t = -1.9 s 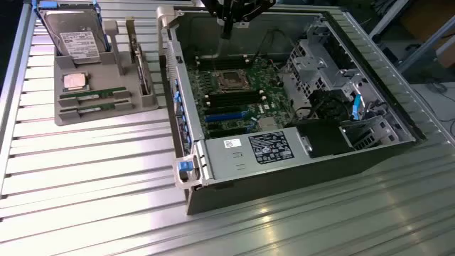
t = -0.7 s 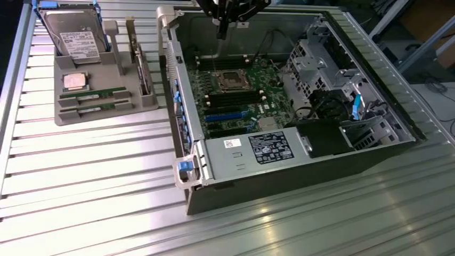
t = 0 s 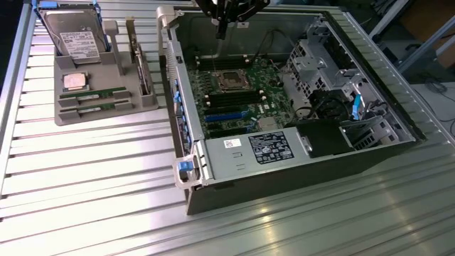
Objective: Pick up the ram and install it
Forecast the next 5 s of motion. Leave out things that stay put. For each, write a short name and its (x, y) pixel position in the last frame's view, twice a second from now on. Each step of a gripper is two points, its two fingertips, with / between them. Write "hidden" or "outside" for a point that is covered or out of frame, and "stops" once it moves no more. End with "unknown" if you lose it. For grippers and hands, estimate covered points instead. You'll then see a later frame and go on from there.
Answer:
black robot gripper: (218, 38)/(223, 39) (218, 38)/(222, 39) (217, 38)/(221, 39) (216, 38)/(221, 39) (215, 38)/(220, 39) (214, 38)/(219, 39) (213, 38)/(218, 39) (212, 38)/(216, 39) (211, 38)/(215, 39) stops

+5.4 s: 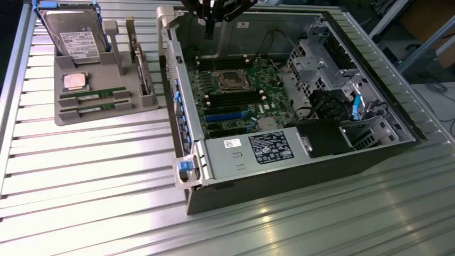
black robot gripper: (206, 38)/(210, 39) (206, 38)/(210, 39) (201, 38)/(205, 39) (191, 38)/(195, 39) (181, 39)/(185, 39) (171, 39)/(175, 39) (159, 40)/(163, 40) (147, 40)/(152, 40) (138, 41)/(143, 41) (130, 41)/(135, 41) (122, 41)/(127, 41)

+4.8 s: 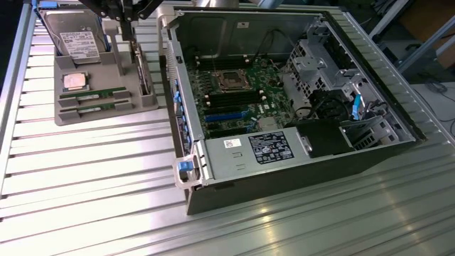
black robot gripper: (125, 41)/(130, 41) (117, 41)/(122, 41) (108, 41)/(113, 41) (98, 41)/(103, 41) (89, 41)/(94, 41) (80, 41)/(85, 41) (69, 41)/(74, 41) (61, 42)/(66, 42) (62, 42)/(67, 42) (68, 43)/(73, 43) (70, 43)/(75, 43)

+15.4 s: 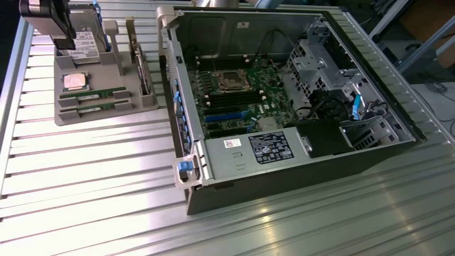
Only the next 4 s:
black robot gripper: (66, 49)/(67, 46) (67, 50)/(67, 48) (67, 52)/(68, 49) (68, 53)/(68, 50) (69, 54)/(69, 51) (69, 55)/(69, 53) (69, 56)/(69, 54) (70, 58)/(70, 55) (71, 60)/(71, 57)

